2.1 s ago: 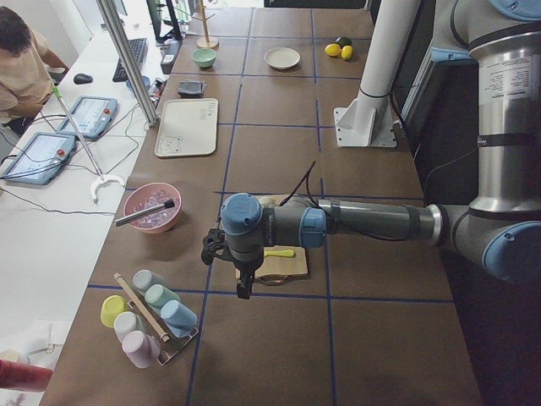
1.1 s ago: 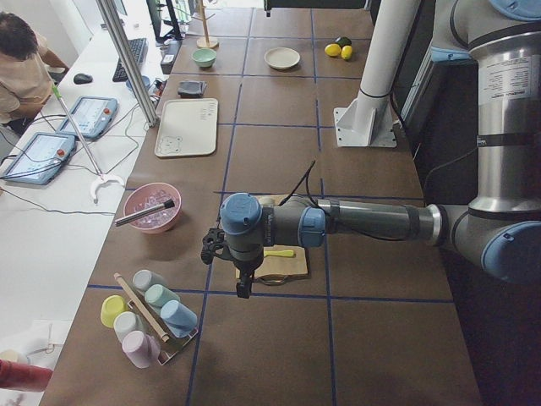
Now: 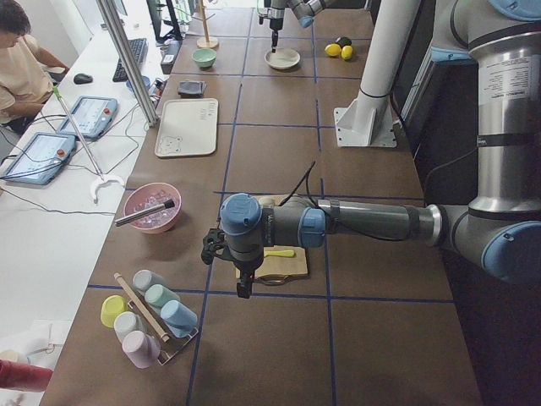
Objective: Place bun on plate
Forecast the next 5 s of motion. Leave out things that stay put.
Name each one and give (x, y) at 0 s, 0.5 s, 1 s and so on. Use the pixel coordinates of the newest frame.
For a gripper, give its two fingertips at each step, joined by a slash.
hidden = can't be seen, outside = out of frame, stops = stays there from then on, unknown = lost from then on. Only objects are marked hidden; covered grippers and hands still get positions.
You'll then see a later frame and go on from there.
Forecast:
cream round plate: (282, 58) (278, 59) (272, 63) (263, 70) (259, 81) (264, 102) (268, 122) stops
robot's right gripper: (273, 55)/(272, 50) (275, 56)/(275, 54) (275, 55)/(275, 55) (269, 56)/(269, 56) (257, 74)/(258, 73) (261, 96)/(261, 96) (268, 110)/(269, 110) (269, 112)/(269, 111) (256, 98)/(257, 92) (243, 52)/(241, 45) (259, 23)/(255, 16)

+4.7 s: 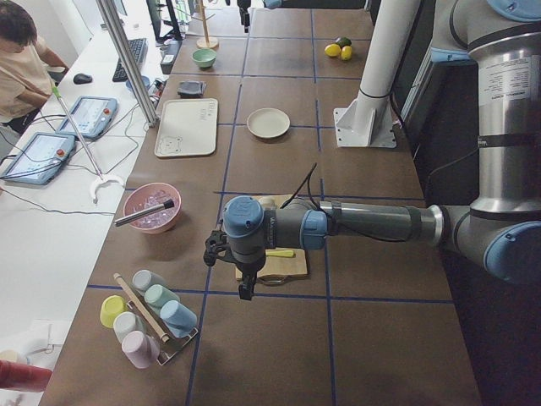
small white bun: (267, 203) hidden hidden hidden hidden (267, 203) (267, 203) (266, 202) (265, 198) (261, 161) (261, 134)
robot's left gripper: (250, 294)/(257, 264) (251, 296)/(258, 266) (229, 279)/(240, 251) (232, 247)/(242, 222) (253, 218)/(257, 197) (267, 209)/(269, 191) (270, 214)/(272, 196) (271, 212)/(272, 202) (269, 202)/(270, 200) (261, 168)/(261, 166) (266, 133)/(266, 131)
robot's right gripper: (245, 40)/(242, 32) (269, 18)/(266, 11) (277, 14)/(275, 8) stops

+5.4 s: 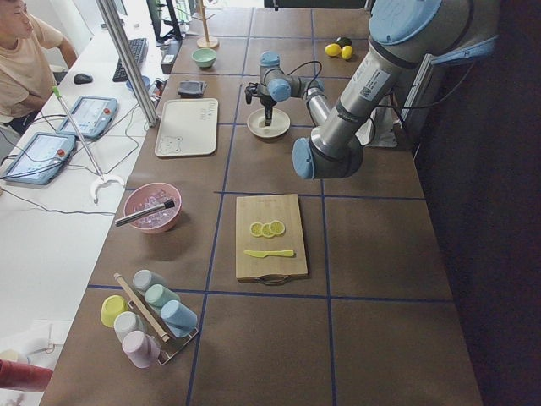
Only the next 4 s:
robot's left gripper: (270, 127)/(270, 125) (272, 129)/(273, 125) (269, 130)/(269, 118) (259, 135)/(261, 121) (244, 166)/(250, 149) (232, 214)/(242, 192) (246, 264)/(253, 238) (261, 294)/(263, 265) (261, 299)/(263, 270)

